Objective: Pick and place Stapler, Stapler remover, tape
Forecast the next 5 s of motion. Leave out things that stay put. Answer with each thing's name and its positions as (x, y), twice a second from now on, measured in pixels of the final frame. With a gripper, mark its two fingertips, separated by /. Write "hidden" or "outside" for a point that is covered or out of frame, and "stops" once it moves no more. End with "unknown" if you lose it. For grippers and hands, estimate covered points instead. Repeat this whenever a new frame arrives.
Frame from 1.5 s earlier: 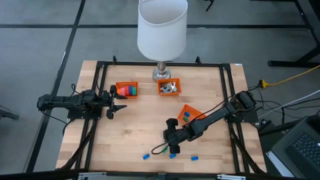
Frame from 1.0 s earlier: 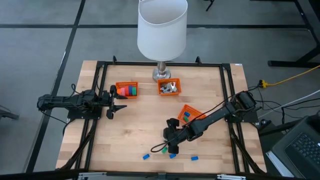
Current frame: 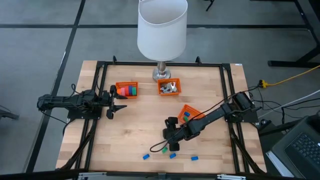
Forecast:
robot's right gripper: (166, 138)/(166, 131) (167, 138)/(167, 133) (167, 135)/(166, 132) (166, 134)/(166, 130) (164, 135)/(164, 131) (164, 134)/(164, 131) (177, 117)/(178, 115) (186, 111)/(187, 110) (186, 109)/(188, 106) (173, 112)/(175, 108) (160, 138)/(159, 132)

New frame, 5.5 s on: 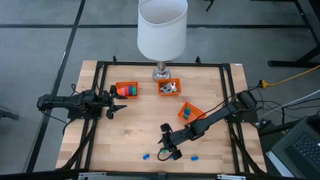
green block: (165, 150) (165, 150) hidden hidden hidden hidden (167, 141) (173, 132) hidden hidden hidden
robot's right gripper: (160, 148)/(158, 143) (159, 150)/(157, 143) (164, 152)/(161, 142) (167, 152)/(163, 145) (165, 151)/(163, 148) (164, 151)/(163, 149) (166, 145)/(165, 143) (173, 134)/(173, 131) (182, 119)/(183, 117) (186, 112)/(188, 110) (186, 109)/(188, 108)

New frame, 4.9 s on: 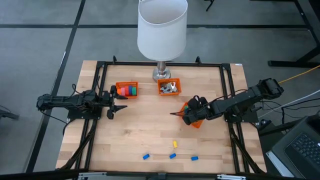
robot's right gripper: (186, 109)/(188, 108) (187, 110)/(188, 108) (186, 112)/(190, 108) (186, 115)/(190, 111) (178, 115)/(181, 111) (166, 119)/(168, 114) (156, 136)/(156, 130) (147, 155)/(144, 149) (146, 154)/(144, 149) (149, 153)/(146, 148) (155, 151)/(153, 146)

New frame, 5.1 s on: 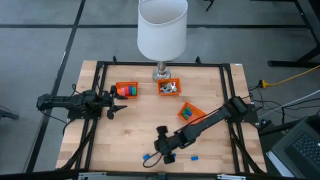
robot's right gripper: (156, 149)/(155, 143) (164, 139)/(167, 135) (166, 138)/(170, 134) (174, 142)/(178, 139) (173, 143)/(177, 140) (174, 144)/(178, 141) (174, 144)/(178, 141) (173, 143)/(177, 141) (175, 142)/(177, 141) (176, 140)/(177, 139) (177, 131)/(179, 129)

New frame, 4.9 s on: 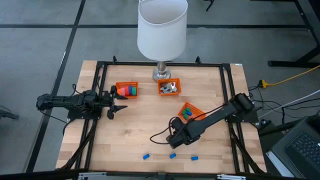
robot's right gripper: (178, 132)/(180, 130) (185, 120)/(187, 119) (191, 111)/(193, 110) (190, 112)/(191, 111) (185, 109)/(188, 107) (184, 110)/(189, 107) (171, 120)/(174, 116) (166, 158)/(165, 151) (169, 159)/(167, 153) (172, 158)/(170, 152) (173, 157)/(172, 153)

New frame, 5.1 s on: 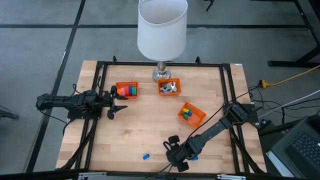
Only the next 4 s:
blue block: hidden hidden hidden hidden (193, 120) hidden hidden hidden (183, 116)
robot's right gripper: (173, 157)/(172, 154) (171, 158)/(170, 156) (176, 147)/(176, 145) (184, 129)/(185, 126) (192, 119)/(194, 117) (188, 113)/(190, 112) (184, 112)/(188, 110) (181, 117)/(186, 115) (176, 140)/(179, 134)

